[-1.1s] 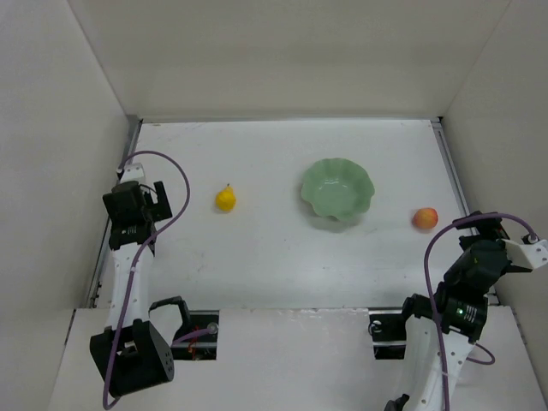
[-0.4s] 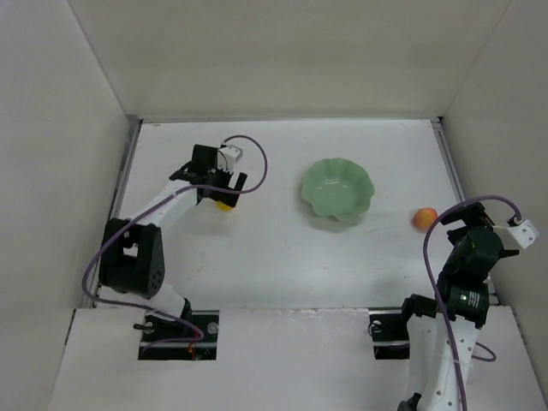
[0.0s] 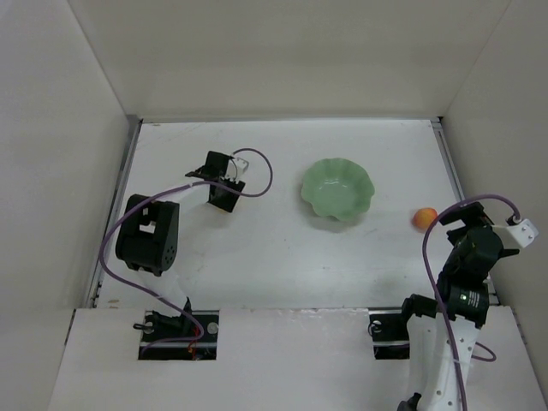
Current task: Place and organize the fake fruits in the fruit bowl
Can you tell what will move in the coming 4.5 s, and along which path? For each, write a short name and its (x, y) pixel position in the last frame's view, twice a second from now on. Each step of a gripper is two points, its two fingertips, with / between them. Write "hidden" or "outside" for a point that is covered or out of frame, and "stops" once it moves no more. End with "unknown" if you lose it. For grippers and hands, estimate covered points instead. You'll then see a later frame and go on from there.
orange-red peach: (425, 218) (425, 218) (425, 218) (425, 218) (414, 213) (372, 190) (347, 182) stops
robot's left gripper: (220, 201)/(231, 207) (273, 163)/(284, 175) (333, 178)/(343, 196) (324, 155)/(342, 180) (209, 153)/(237, 166) (168, 165)/(199, 170) (174, 167)/(205, 172) (163, 169)/(194, 168) (162, 170)/(191, 165) (163, 169)/(192, 164)
robot's right gripper: (458, 207)/(481, 234) (442, 206)/(464, 231) (428, 206)/(449, 230) (420, 208)/(440, 230) (423, 209)/(434, 220) (383, 152)/(400, 162) (337, 173)/(361, 181) (428, 153)/(452, 173) (456, 194)/(473, 221) (454, 193)/(470, 219)

